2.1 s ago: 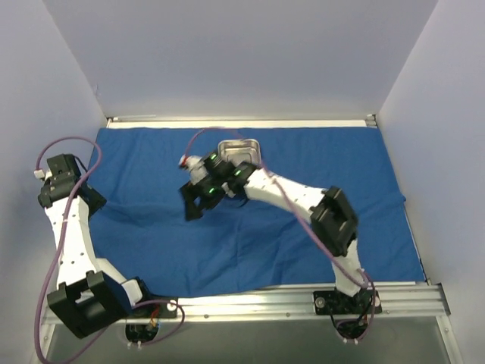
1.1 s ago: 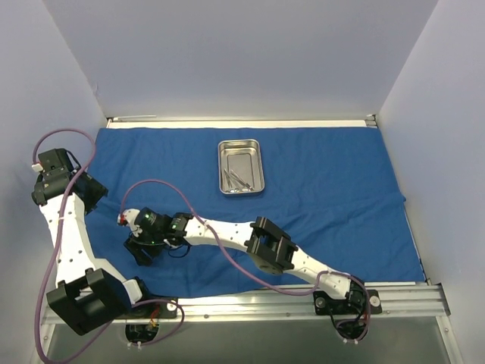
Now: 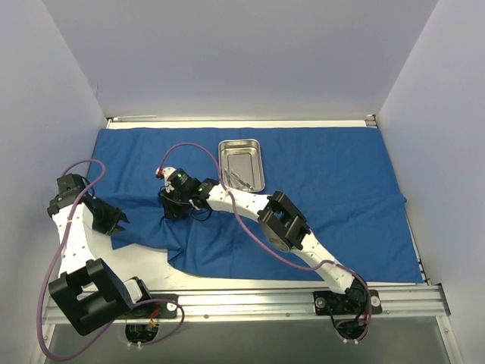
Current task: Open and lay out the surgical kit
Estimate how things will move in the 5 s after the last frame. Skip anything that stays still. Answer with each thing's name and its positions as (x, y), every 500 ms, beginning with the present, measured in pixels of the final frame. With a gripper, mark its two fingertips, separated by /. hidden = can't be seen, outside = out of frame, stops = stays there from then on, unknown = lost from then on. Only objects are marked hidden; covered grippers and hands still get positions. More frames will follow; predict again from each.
robot's left gripper: (124, 229)/(128, 222) (127, 247)/(131, 239) (115, 248)/(122, 231) (116, 242)/(119, 237) (111, 203)/(112, 203) (121, 205)/(134, 195) (99, 216)/(100, 215) (108, 230)/(108, 230) (112, 227)/(112, 227) (106, 246)/(106, 246) (90, 254)/(90, 254)
robot's right gripper: (166, 219)/(171, 215) (179, 192)/(189, 185) (206, 190)/(217, 186) (210, 183)/(221, 179) (209, 185)/(219, 181) (208, 189)/(219, 186) (208, 195)/(219, 192) (208, 195)/(219, 192) (208, 195)/(219, 192) (206, 199)/(216, 196) (206, 203)/(217, 199)

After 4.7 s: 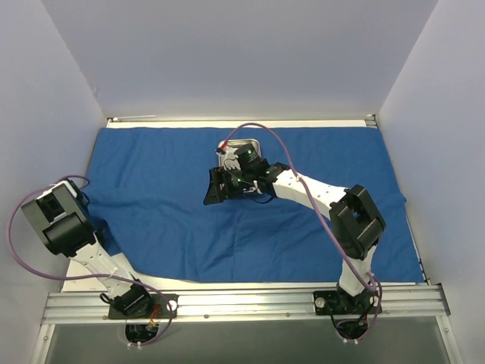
robot's left gripper: (102, 261)/(102, 261) (92, 238)/(92, 238) (111, 237)/(111, 237) (96, 257)/(96, 257) (107, 219)/(107, 219) (141, 220)/(141, 220) (129, 240)/(129, 240) (131, 204)/(136, 201) (118, 194)/(142, 179) (123, 182)/(130, 178) (131, 187)/(135, 185)
robot's right gripper: (206, 204)/(217, 200) (206, 201)/(217, 197) (206, 196)/(217, 192) (208, 199)/(219, 195) (211, 198)/(222, 194) (218, 185)/(230, 182) (219, 185)/(232, 182) (221, 184)/(235, 181) (183, 221)/(197, 211) (158, 250)/(159, 249) (157, 226)/(157, 226)

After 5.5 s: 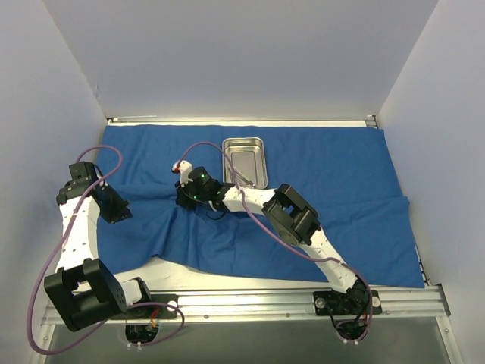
steel instrument tray: (245, 165) (245, 165) (245, 165) (245, 165) (245, 165) (245, 164) (245, 158) (245, 154) stops
steel tweezers: (244, 177) (244, 177) (244, 177) (244, 177) (244, 177) (244, 177) (243, 171) (242, 166) stops
steel scissors: (234, 179) (234, 179) (234, 179) (234, 179) (234, 179) (234, 178) (235, 173) (235, 168) stops
robot's left gripper: (132, 215)/(132, 215) (137, 217)/(137, 217) (138, 233)/(138, 233) (124, 253)/(124, 253) (144, 184)/(146, 182) (156, 175)/(156, 175) (159, 168)/(159, 168) (156, 163)/(156, 163) (150, 157)/(152, 154) (140, 151)/(150, 141) (168, 167)/(173, 163)
robot's right gripper: (177, 205)/(177, 205) (179, 210)/(186, 203) (231, 167)/(240, 164) (262, 167)/(271, 167) (292, 160)/(299, 162) (335, 172)/(335, 172) (330, 153)/(330, 153) (330, 152)/(330, 152) (328, 152)/(328, 152) (311, 153)/(320, 156) (262, 200)/(262, 200)

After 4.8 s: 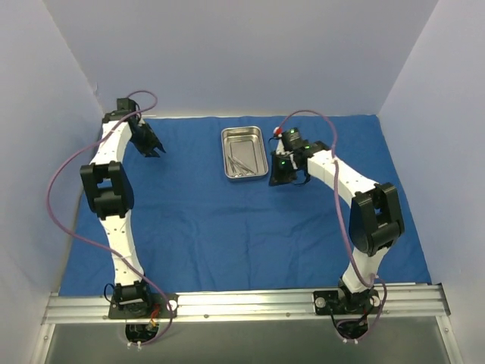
robot's left gripper: (159, 157)/(165, 152) (166, 157)/(170, 153) (164, 157)/(170, 152) (155, 155)/(164, 148) (156, 156)/(164, 150) (149, 163)/(161, 155) (176, 217)/(188, 210) (167, 179)/(185, 169) (168, 197)/(185, 192) (169, 201)/(183, 196) (168, 196)/(182, 191)
robot's right gripper: (271, 186)/(271, 186) (258, 221)/(258, 221) (250, 223)/(250, 223) (223, 232)/(223, 232) (218, 260)/(218, 260) (274, 203)/(274, 203) (298, 229)/(298, 229) (266, 170)/(288, 172) (258, 139)/(273, 138) (263, 152)/(273, 152) (262, 153)/(273, 153)

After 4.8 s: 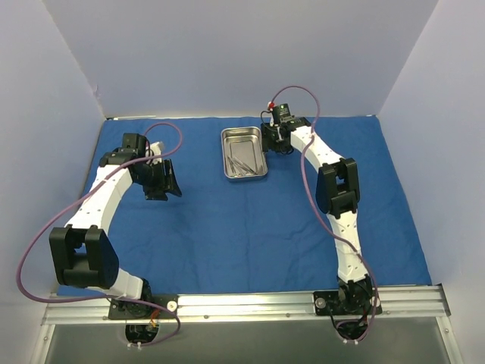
steel instrument tray: (245, 153) (245, 153) (246, 153) (270, 160) (316, 179) (335, 204) stops
steel tweezers: (242, 165) (242, 165) (245, 163) (271, 168) (310, 184) (320, 201) (321, 202) (321, 202) (321, 202) (324, 192) (309, 177)
steel scissors: (235, 168) (235, 168) (236, 166) (260, 173) (305, 194) (325, 217) stops
robot's left gripper: (168, 199)/(182, 194) (169, 196)/(183, 191) (168, 195)/(182, 190) (166, 197)/(179, 192) (164, 203)/(177, 196) (163, 203)/(176, 196) (162, 203)/(174, 196) (163, 203)/(175, 196) (163, 197)/(174, 189) (163, 198)/(174, 190) (181, 189)/(190, 182)
robot's right gripper: (263, 152)/(273, 152) (262, 153)/(272, 153) (260, 152)/(261, 152) (277, 157)/(278, 157) (335, 183)/(336, 183) (356, 199)/(356, 199) (352, 190)/(365, 189) (322, 189)/(327, 189) (317, 197)/(322, 196) (318, 199)/(319, 199) (324, 165)/(325, 165)

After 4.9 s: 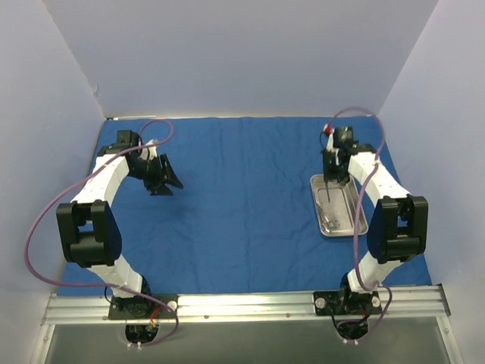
steel tweezers: (327, 184) (264, 156) (237, 151) (225, 151) (223, 153) (214, 169) (205, 190) (205, 192) stops
robot's left gripper: (173, 194)/(184, 186) (203, 168)/(210, 163) (218, 166)/(224, 163) (221, 161)/(226, 159) (227, 158)/(227, 158) (211, 170)/(211, 170) (204, 200)/(204, 200) (203, 202)/(207, 201) (195, 197)/(206, 195) (177, 183)/(189, 181) (174, 185)/(185, 182)
robot's right gripper: (324, 180)/(325, 180) (264, 153)/(265, 153) (230, 149)/(230, 149) (227, 148)/(227, 148) (225, 149)/(225, 149) (249, 160)/(262, 160) (309, 174)/(325, 175) (313, 180)/(329, 181) (327, 181)/(340, 180) (325, 200)/(331, 199) (318, 210)/(326, 209)

